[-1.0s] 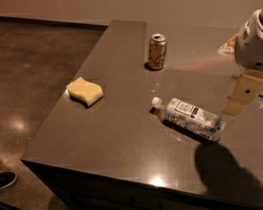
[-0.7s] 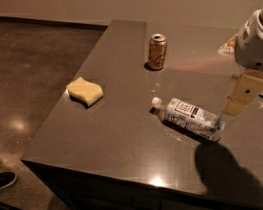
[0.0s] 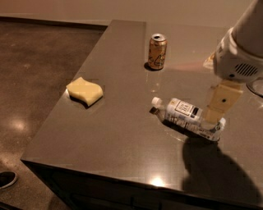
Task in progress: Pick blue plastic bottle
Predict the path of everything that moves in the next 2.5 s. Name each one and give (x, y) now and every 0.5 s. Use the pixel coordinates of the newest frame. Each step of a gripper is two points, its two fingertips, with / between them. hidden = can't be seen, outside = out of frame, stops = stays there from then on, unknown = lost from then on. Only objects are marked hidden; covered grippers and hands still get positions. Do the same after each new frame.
plastic bottle with blue and white label: (191, 119) (191, 119) (191, 119) (191, 119) (190, 119) (187, 110)
robot gripper: (207, 128)/(205, 66) (196, 138)/(200, 79) (189, 145)/(196, 89) (188, 143)/(196, 97) (189, 133)/(194, 105) (187, 123)/(192, 95)

